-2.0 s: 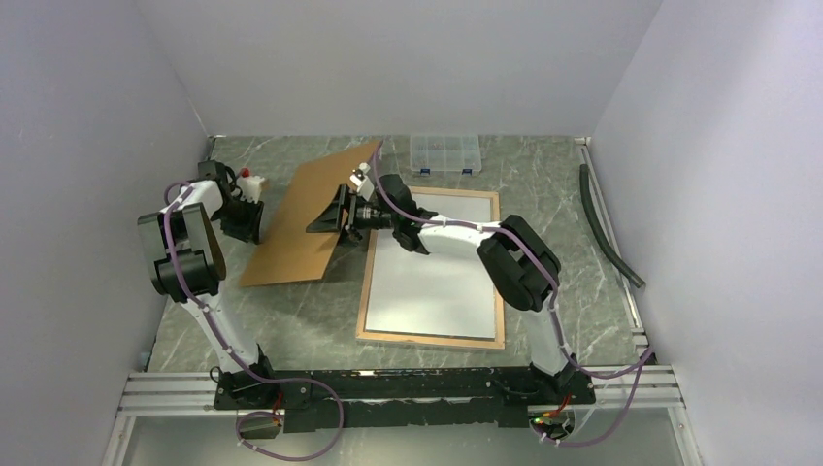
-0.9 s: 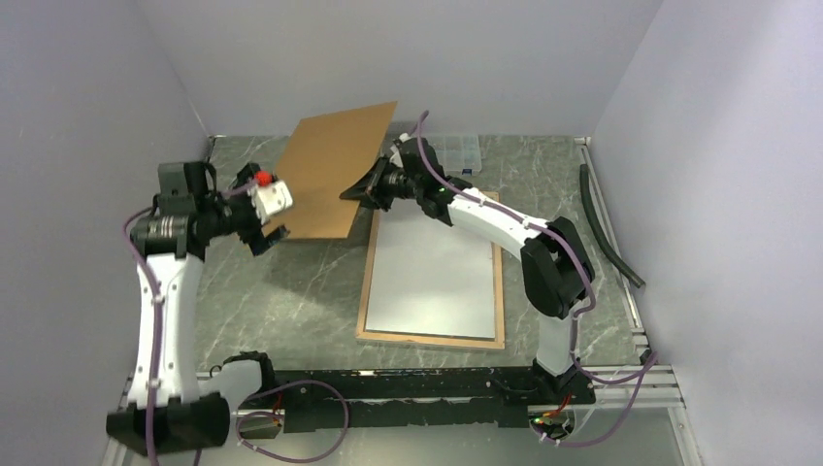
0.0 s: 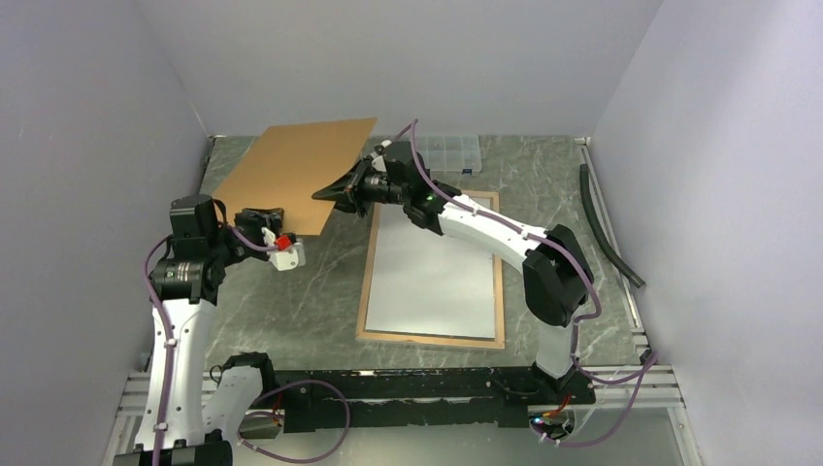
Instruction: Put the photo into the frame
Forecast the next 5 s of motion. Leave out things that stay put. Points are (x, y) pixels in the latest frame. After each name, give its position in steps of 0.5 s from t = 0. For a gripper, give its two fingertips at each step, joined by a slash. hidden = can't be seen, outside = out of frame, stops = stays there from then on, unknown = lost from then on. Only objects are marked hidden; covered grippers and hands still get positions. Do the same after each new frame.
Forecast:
brown backing board: (296, 174) (293, 194) (306, 201) (301, 211) (296, 210) (309, 182) (370, 187) (416, 204) (410, 227) (411, 229) (427, 235)
robot's left gripper: (282, 211)/(285, 222) (284, 214)/(284, 214) (288, 219)/(288, 219) (292, 227)/(292, 227) (291, 224)/(291, 225) (248, 130)/(276, 169) (196, 83)/(249, 110) (230, 152)/(264, 162) (271, 168)/(298, 180) (300, 176)/(324, 190) (308, 203)/(333, 218)
robot's right gripper: (314, 196)/(315, 197) (312, 194)/(331, 216) (388, 235)/(404, 200) (371, 243)/(377, 205) (358, 218)/(359, 217) (363, 198)/(364, 197) (419, 141)/(419, 141) (458, 183)/(459, 183) (459, 201)/(458, 202) (457, 204)/(457, 205) (468, 214)/(468, 215)

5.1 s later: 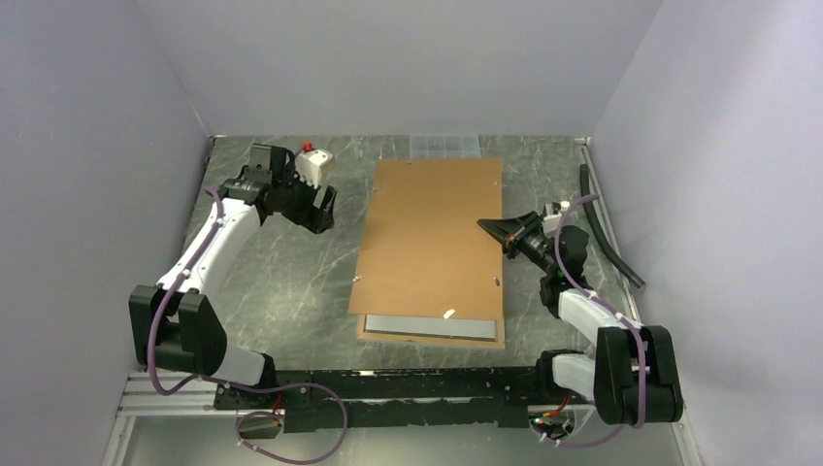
brown backing board: (432, 237) (441, 253) (444, 257) (442, 255) (442, 256) (441, 256) (433, 259) (432, 262) (431, 265) stops
robot's left gripper: (308, 209)/(333, 224) (319, 223)/(340, 235) (340, 241)/(354, 248) (351, 248)/(361, 253) (357, 250)/(364, 253) (361, 256)/(364, 257) (364, 257)/(365, 258) (362, 258)/(363, 258) (363, 259)/(364, 259) (361, 255)/(361, 255) (357, 253)/(357, 253)
robot's right gripper: (479, 221)/(479, 221) (487, 235)/(487, 235) (486, 237)/(486, 238) (485, 235)/(485, 236) (484, 237)/(484, 238) (483, 238)/(483, 239) (476, 241)/(476, 242) (471, 244)/(471, 244) (457, 251)/(478, 265) (458, 264)/(489, 274) (468, 254)/(499, 264)

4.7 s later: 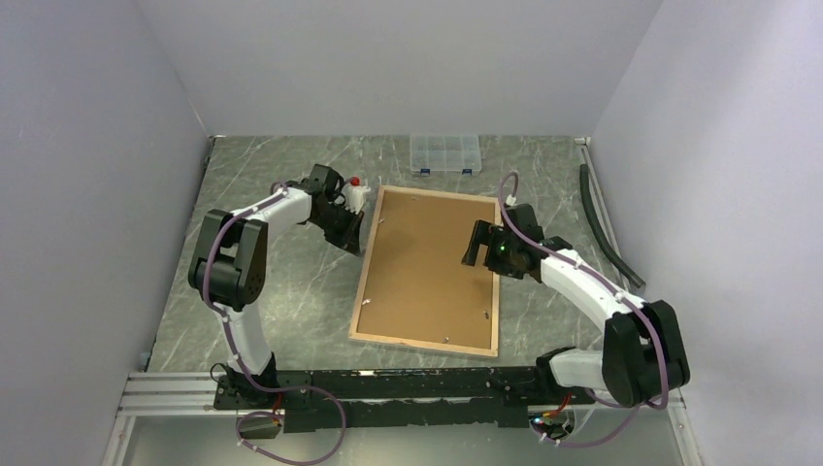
robot's right gripper: (464, 261)/(496, 270) (476, 260)/(482, 262) (477, 290)/(478, 290) (474, 290)/(476, 291) (406, 282)/(411, 281) (375, 304)/(380, 300) (373, 303)/(380, 295) (365, 307)/(373, 298) (366, 300)/(371, 295) (365, 298)/(370, 293) (385, 266)/(390, 264)

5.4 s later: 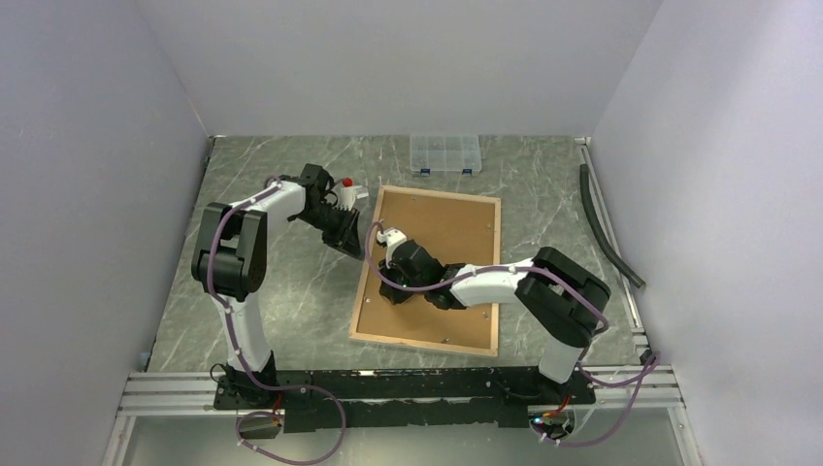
robot's left gripper: (360, 257)/(362, 257) (361, 261)/(364, 261) (362, 261)/(364, 261) (362, 261)/(364, 261) (365, 239)/(368, 239) (366, 245)/(368, 245) (367, 246)/(369, 246) (367, 246)/(369, 246) (366, 247)/(368, 247) (340, 238)/(344, 239) (340, 273)/(343, 275)
robot's right gripper: (380, 291)/(381, 291) (362, 298)/(366, 295) (358, 300)/(362, 297) (373, 253)/(386, 248) (381, 228)/(396, 229) (376, 226)/(388, 230) (372, 220)/(382, 225) (370, 218)/(379, 223) (368, 217)/(378, 222) (378, 195)/(399, 202) (478, 206)/(506, 222)

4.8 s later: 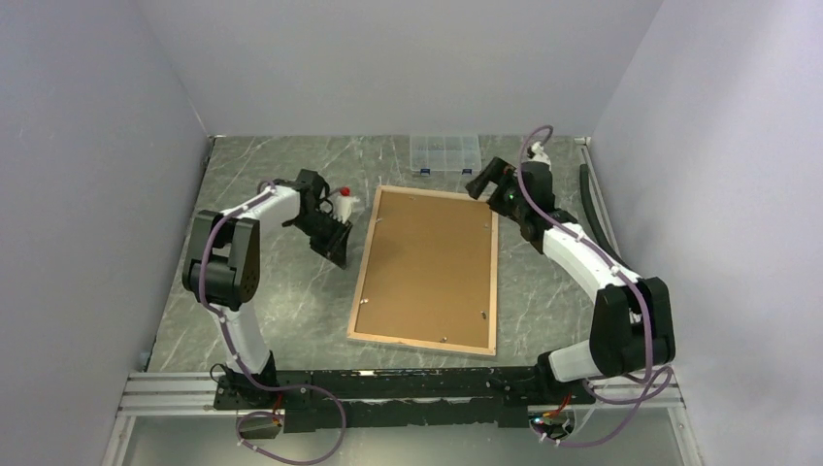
brown backing board: (428, 269) (428, 269) (403, 273) (376, 277) (358, 279) (358, 279) (358, 279) (383, 287) (407, 293) stops
wooden picture frame: (428, 269) (428, 269) (403, 273) (376, 277) (358, 279) (358, 279) (358, 279) (383, 287) (407, 293) stops
robot's left gripper: (342, 265)/(345, 267) (339, 280)/(341, 284) (343, 291)/(345, 294) (336, 315)/(337, 319) (365, 306)/(367, 312) (315, 214)/(320, 219) (250, 233)/(256, 234) (291, 248)/(295, 249) (317, 264)/(320, 265) (303, 254)/(307, 255) (314, 272)/(317, 273)
robot's right gripper: (467, 186)/(495, 201) (474, 226)/(503, 241) (449, 214)/(477, 227) (387, 198)/(415, 206) (371, 193)/(397, 200) (428, 222)/(458, 231) (428, 280)/(455, 294) (448, 250)/(469, 272) (471, 228)/(493, 249) (489, 267)/(515, 290) (482, 258)/(506, 282)

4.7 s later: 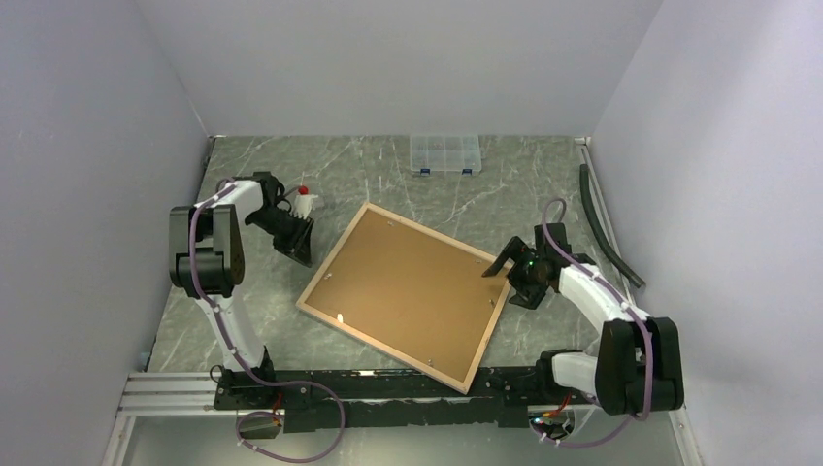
brown backing board: (409, 292) (413, 283) (416, 274) stops
wooden picture frame: (409, 292) (413, 283) (416, 274) stops
robot's left gripper: (308, 264)/(312, 265) (318, 273)/(322, 274) (321, 276)/(323, 276) stops
robot's right gripper: (485, 274)/(510, 299) (482, 232)/(505, 256) (471, 206)/(495, 226) (372, 253)/(394, 266) (334, 254)/(353, 270) (329, 261)/(347, 277) (324, 264)/(342, 280) (321, 264)/(339, 280) (319, 265)/(338, 279) stops

